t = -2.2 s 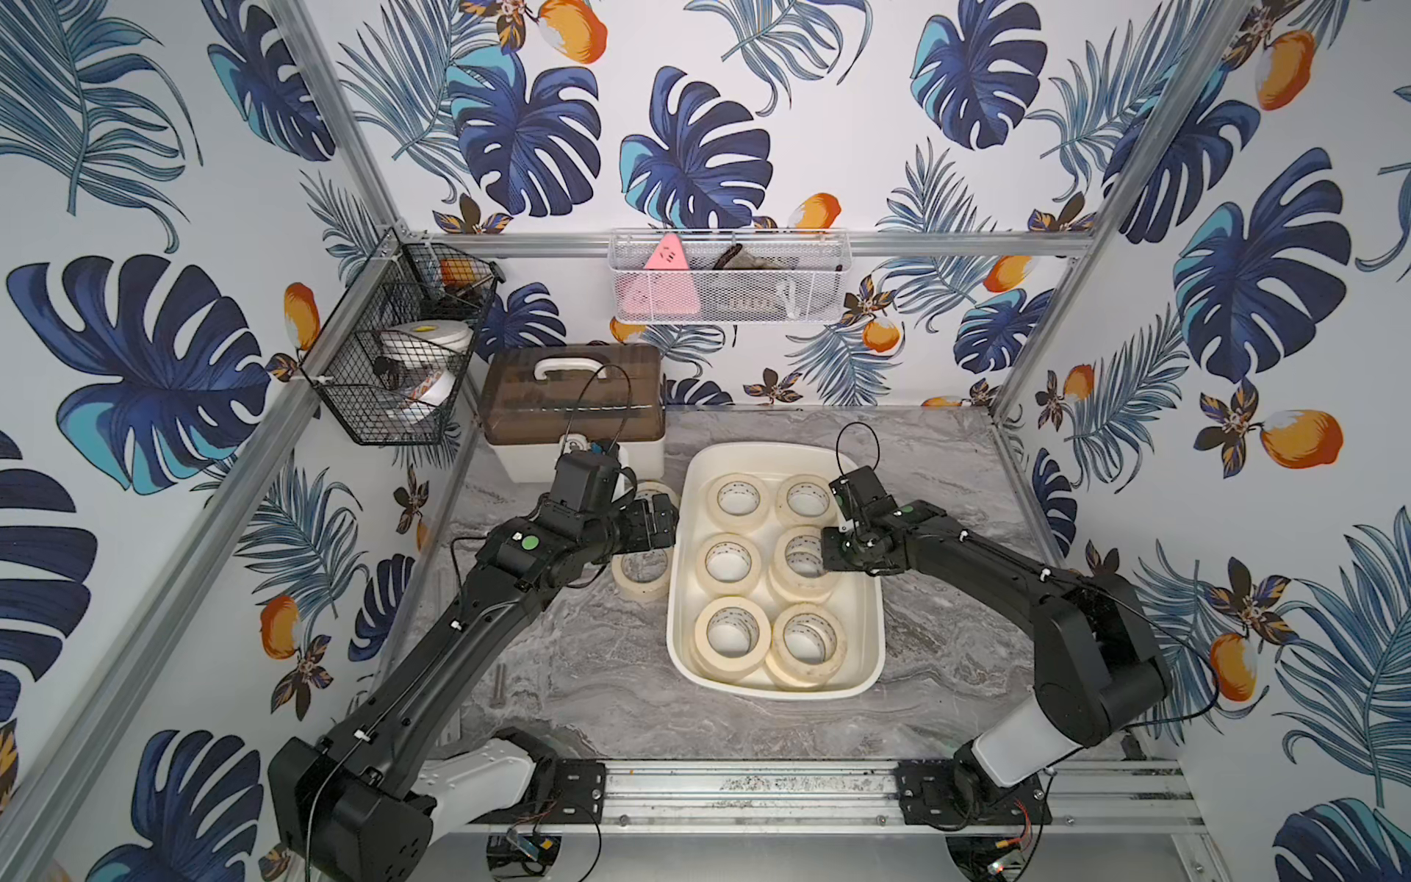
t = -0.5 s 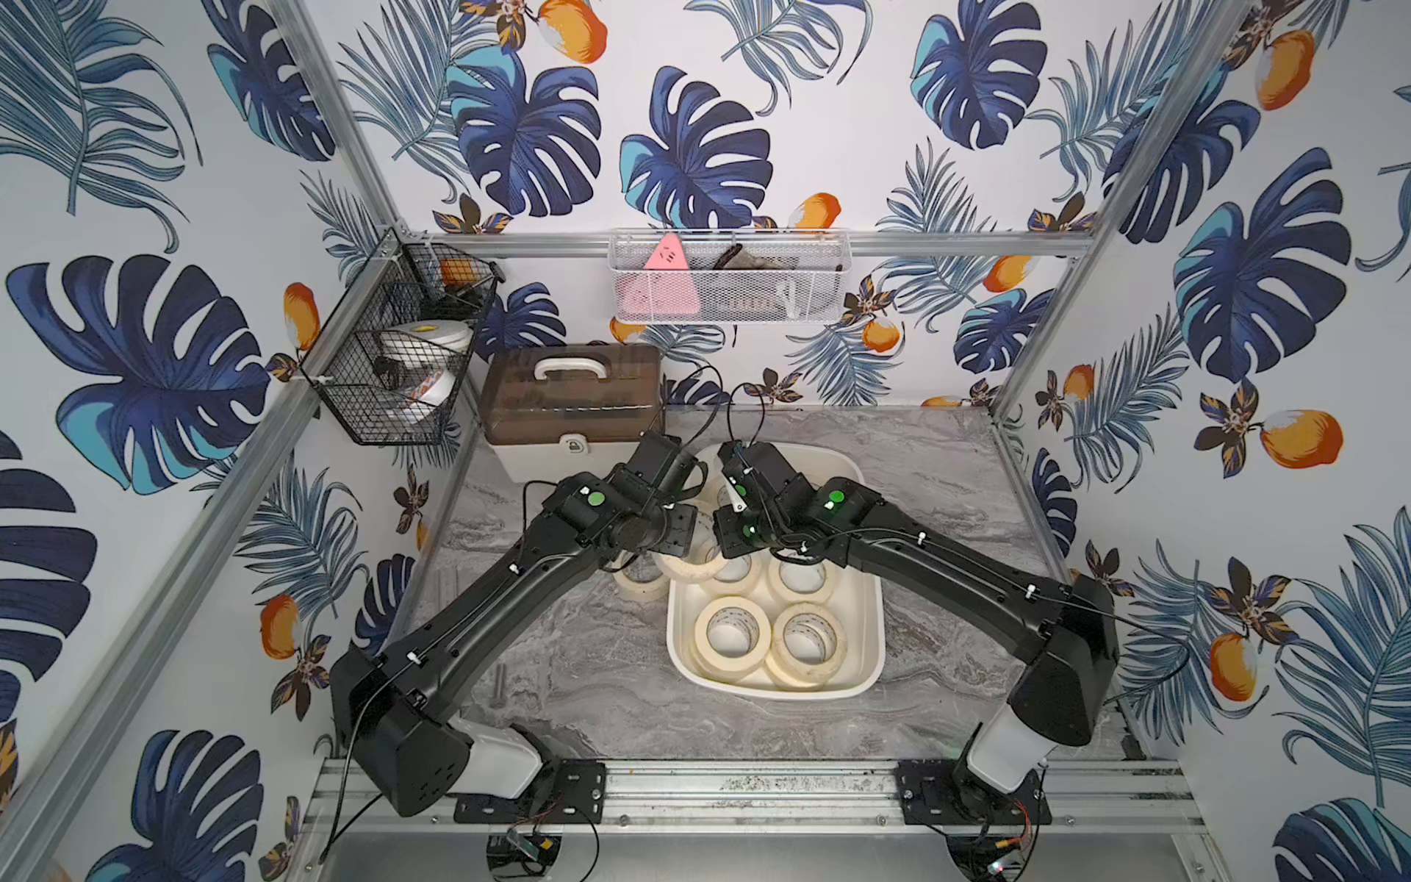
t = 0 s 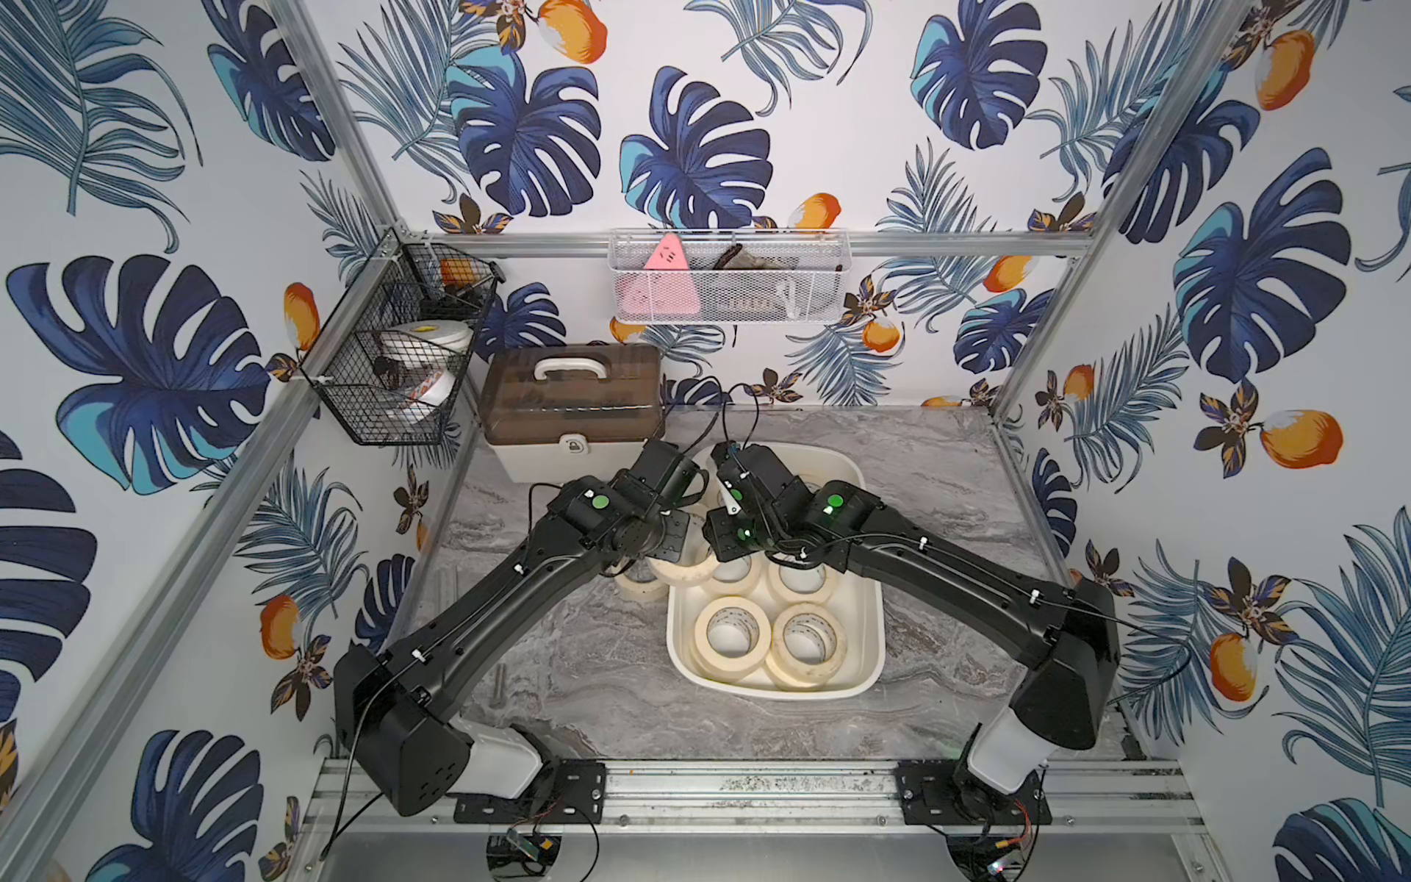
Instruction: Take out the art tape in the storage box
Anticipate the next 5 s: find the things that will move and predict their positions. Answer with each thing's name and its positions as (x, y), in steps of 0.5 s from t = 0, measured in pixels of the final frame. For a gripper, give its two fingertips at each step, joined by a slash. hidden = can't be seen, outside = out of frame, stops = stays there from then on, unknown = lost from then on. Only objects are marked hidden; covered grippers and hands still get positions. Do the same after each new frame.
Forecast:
cream tape roll: (686, 542) (646, 547) (593, 567) (574, 579) (576, 573) stops
robot's left gripper: (656, 530)/(664, 532) (602, 538)/(616, 536) (556, 585)/(566, 576) (544, 609)/(552, 599) (552, 593)/(561, 584) (549, 587)/(571, 565) (529, 570)/(571, 529) (551, 546)/(602, 515) (603, 544)/(658, 534) (607, 550)/(662, 545) (607, 550)/(662, 545)
robot's right gripper: (704, 532)/(723, 526) (712, 523)/(738, 515) (724, 533)/(751, 524) (735, 534)/(763, 526) (741, 535)/(770, 527) (747, 534)/(778, 526) (751, 530)/(784, 523) (763, 553)/(795, 544) (744, 599)/(770, 590) (735, 617)/(757, 605) (741, 613)/(751, 608)

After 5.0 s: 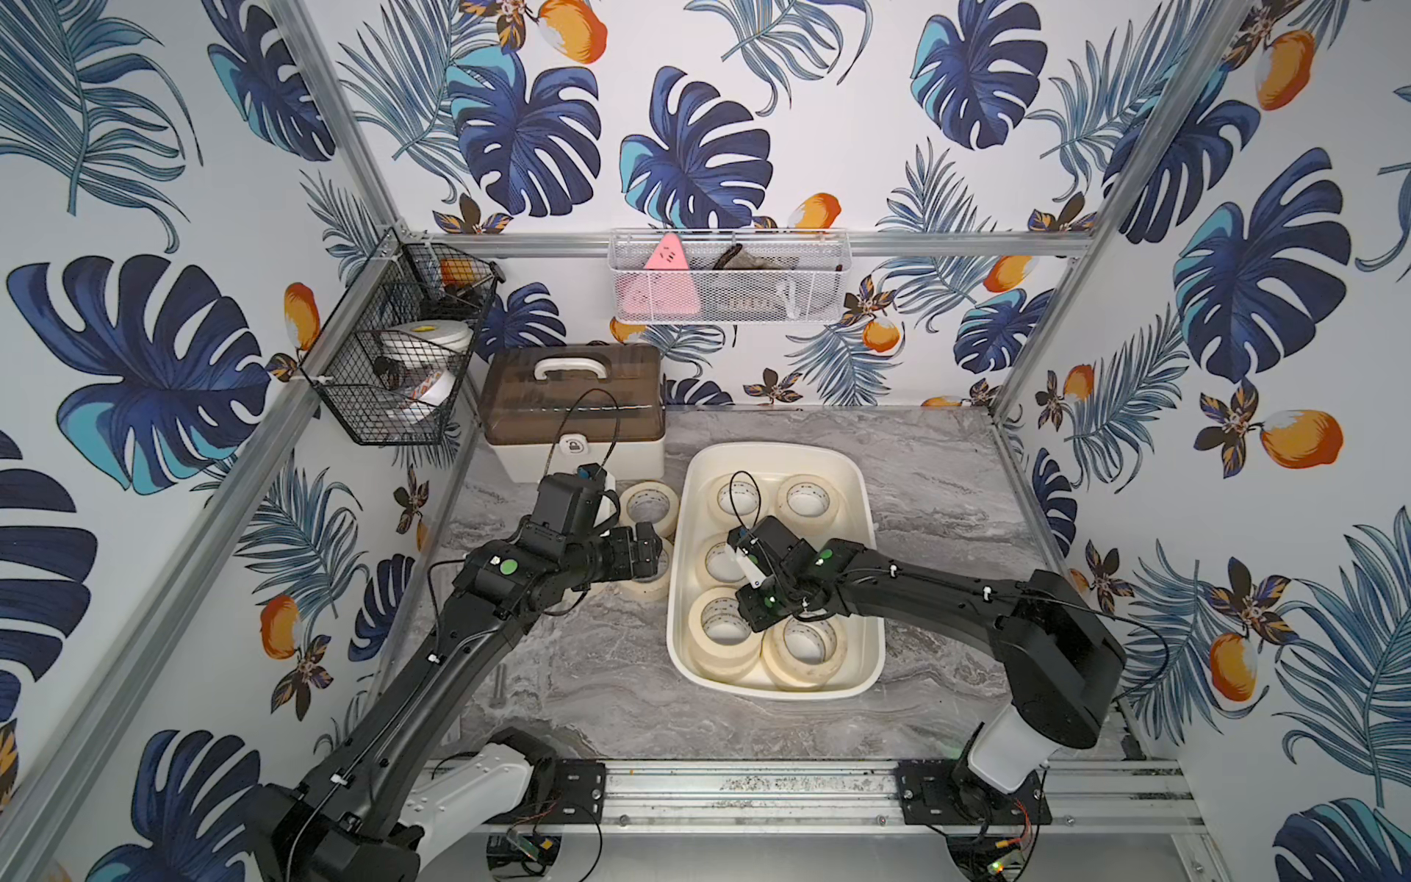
cream tape roll: (725, 626) (726, 587) (712, 558) (694, 551) (687, 556) (677, 556) (647, 567) (643, 601) (638, 635) stops
robot's left gripper: (607, 550)/(662, 545) (615, 547)/(666, 546) (631, 544)/(680, 548) (637, 545)/(673, 549) (656, 546)/(663, 547) (640, 548)/(652, 548) (594, 570)/(608, 567) (574, 637)/(587, 633) (600, 647)/(612, 642) (606, 643)/(617, 640) (595, 638)/(631, 627)
robot's right gripper: (741, 613)/(751, 608) (745, 578)/(755, 574) (734, 545)/(745, 543) (710, 543)/(721, 540) (709, 545)/(720, 541) (706, 544)/(735, 533) (727, 541)/(760, 529) (736, 546)/(771, 534) (754, 546)/(791, 537) (773, 548)/(809, 541) (805, 570)/(842, 568)

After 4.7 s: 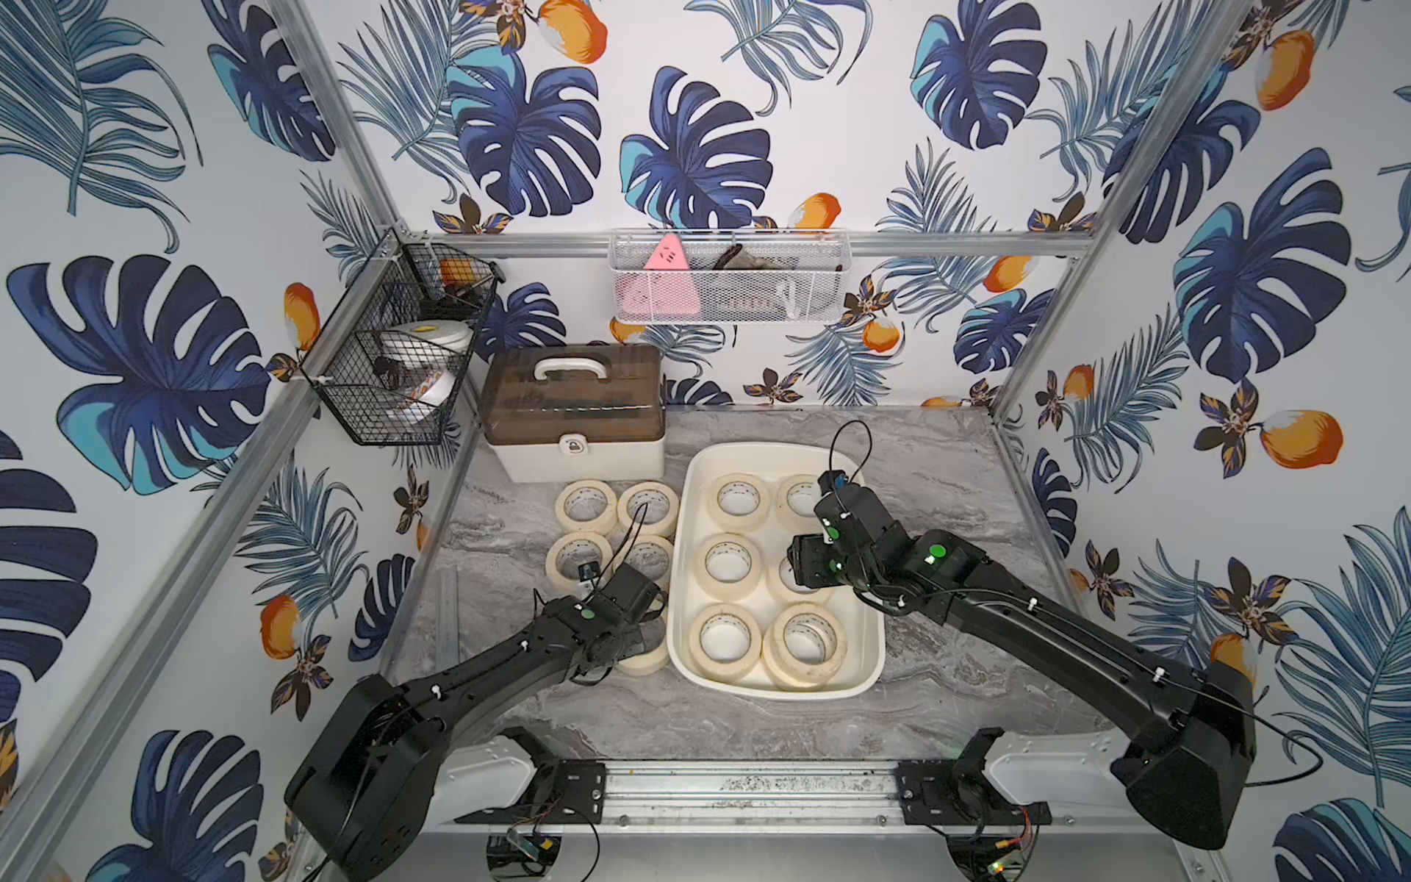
cream tape roll: (807, 642) (807, 642) (807, 642) (804, 634) (760, 609) (694, 589) (664, 587) (658, 589) (642, 578) (589, 591) (559, 622)
robot's left gripper: (605, 643)/(620, 638) (586, 623)/(630, 611) (585, 572)/(642, 565) (605, 557)/(663, 555) (607, 559)/(665, 561) (606, 578)/(657, 583) (606, 580)/(644, 584) (623, 578)/(636, 579) (611, 574)/(621, 574) (552, 595)/(562, 590) (518, 642)/(527, 634)
robot's right gripper: (789, 554)/(825, 550) (814, 584)/(851, 582) (825, 624)/(856, 622) (830, 634)/(842, 633) (792, 599)/(802, 598) (712, 578)/(722, 576) (683, 579)/(693, 576) (677, 579)/(687, 576) (667, 576)/(696, 567) (686, 568)/(719, 556) (729, 573)/(762, 564)

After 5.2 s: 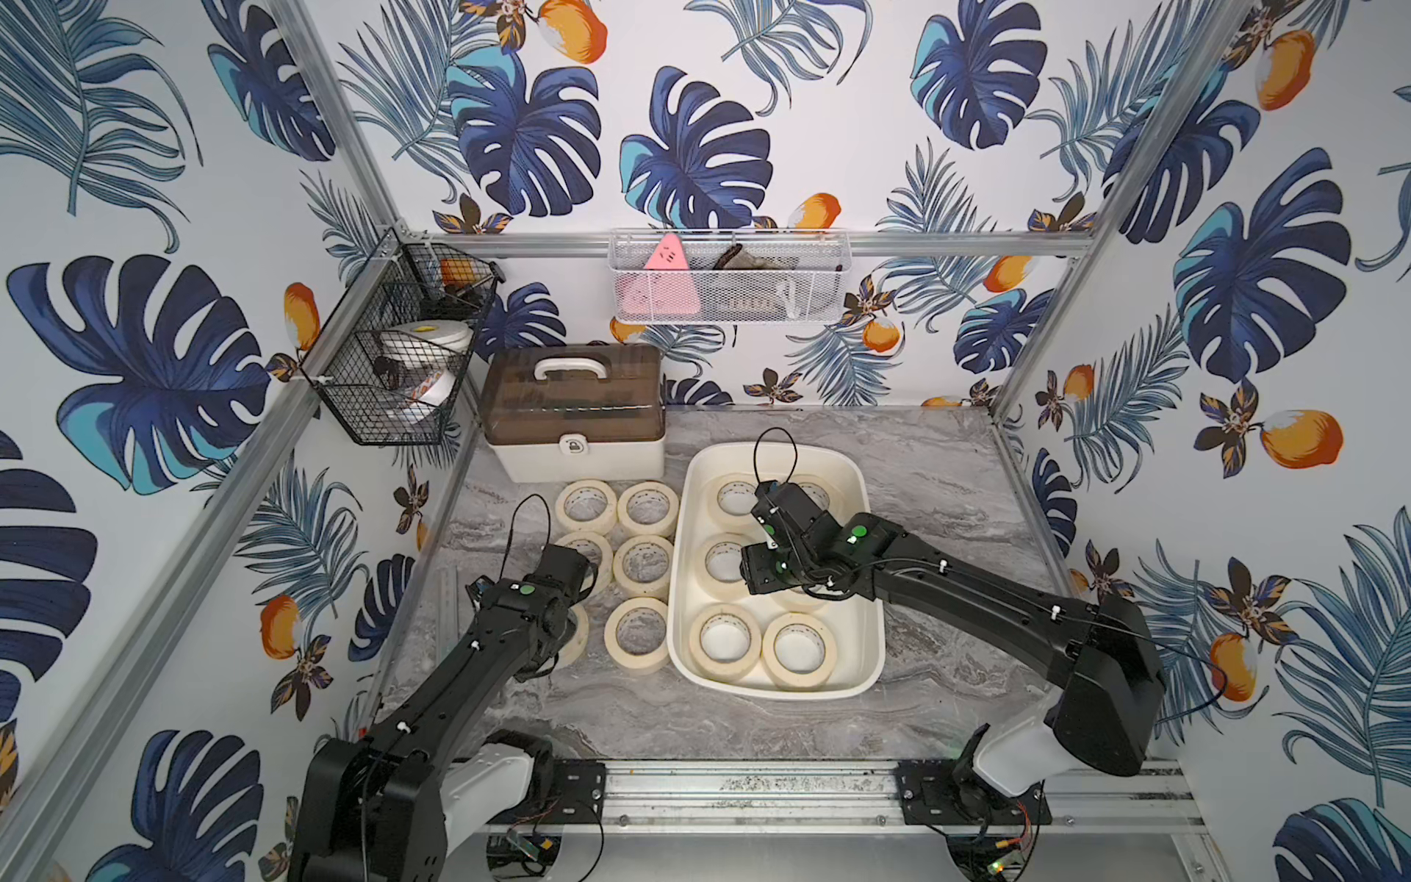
cream tape roll: (739, 501) (739, 501) (739, 501) (739, 501) (739, 501) (739, 501) (742, 501) (747, 503) (765, 496) (811, 507) (832, 512)
robot's left gripper: (523, 653)/(532, 645) (544, 651)/(552, 643) (524, 659)/(561, 623) (513, 590)/(565, 553) (654, 507)/(705, 499) (703, 504)/(737, 502) (704, 511)/(733, 509) (716, 508)/(725, 507) (731, 493)/(742, 494) (783, 504)/(795, 507) (799, 503)/(811, 506)
robot's right gripper: (741, 570)/(775, 563) (761, 567)/(795, 561) (768, 565)/(802, 560) (781, 559)/(815, 556) (807, 562)/(842, 563) (821, 560)/(855, 564) (826, 560)/(861, 564) (831, 556)/(866, 561) (829, 537)/(863, 542) (827, 512)/(857, 518) (851, 507)/(863, 508)

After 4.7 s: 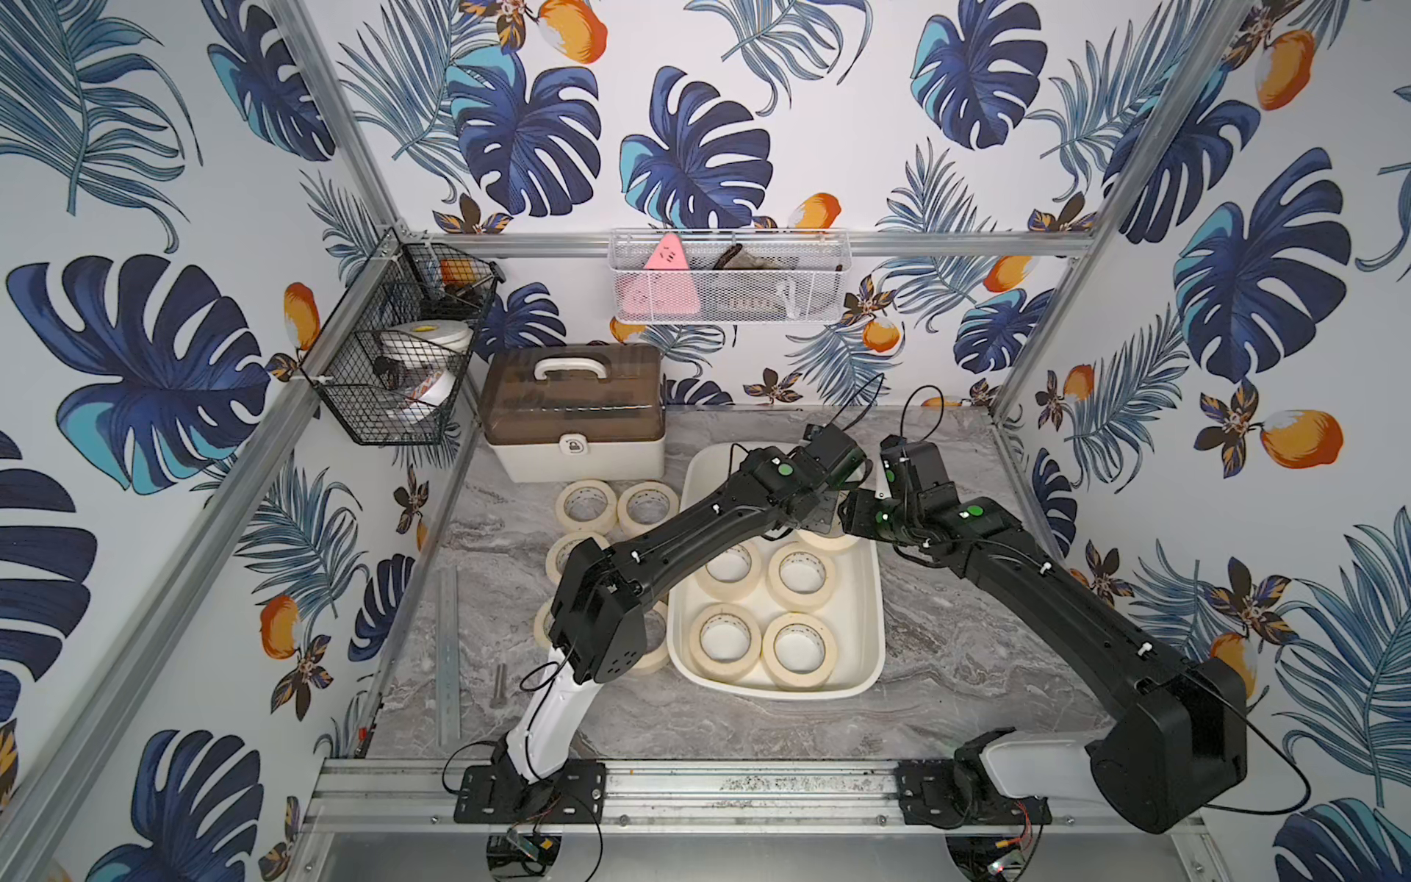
cream tape roll: (829, 512) (833, 512) (849, 487) (874, 497) (899, 507) (894, 514) stops
robot's left gripper: (796, 505)/(809, 509) (795, 500)/(816, 505) (765, 478)/(827, 489) (734, 488)/(796, 499) (731, 496)/(791, 505) (729, 500)/(789, 509) (729, 502)/(788, 511) (735, 486)/(793, 491) (744, 493)/(794, 492) (763, 502)/(804, 501) (778, 502)/(789, 501)
robot's right gripper: (838, 510)/(865, 515) (855, 509)/(860, 509) (869, 488)/(879, 490) (933, 478)/(943, 483) (927, 512)/(936, 517) (912, 522)/(921, 527) (903, 517)/(922, 526) (921, 478)/(947, 490) stops

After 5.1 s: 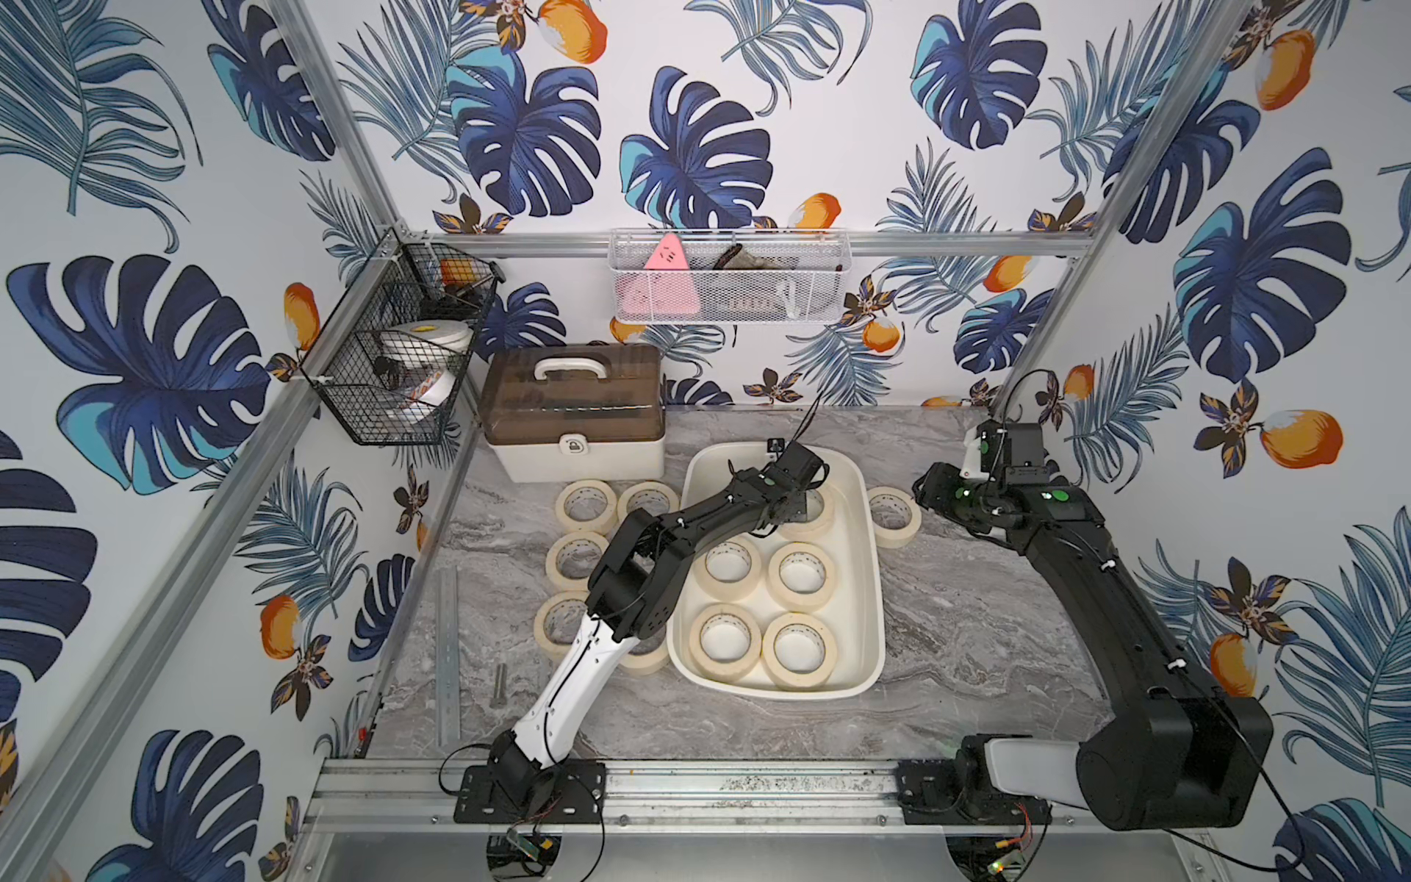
cream tape roll: (805, 509) (825, 496) (858, 495) (880, 501) (887, 504) (897, 489) (941, 479) (957, 490) (951, 502) stops
robot's left gripper: (777, 502)/(784, 502) (784, 482)/(797, 484) (824, 474)/(838, 477) (846, 481)/(859, 486) (832, 481)/(871, 493) (807, 460)/(866, 476) (752, 469)/(811, 479) (724, 485)/(783, 490) stops
robot's right gripper: (914, 486)/(942, 500) (907, 487)/(933, 501) (894, 486)/(920, 499) (886, 491)/(909, 499) (892, 506)/(903, 509) (901, 491)/(912, 494) (968, 487)/(979, 493) (978, 501)/(988, 508) (968, 516)/(978, 522) (963, 519)/(973, 525) (967, 494)/(990, 508)

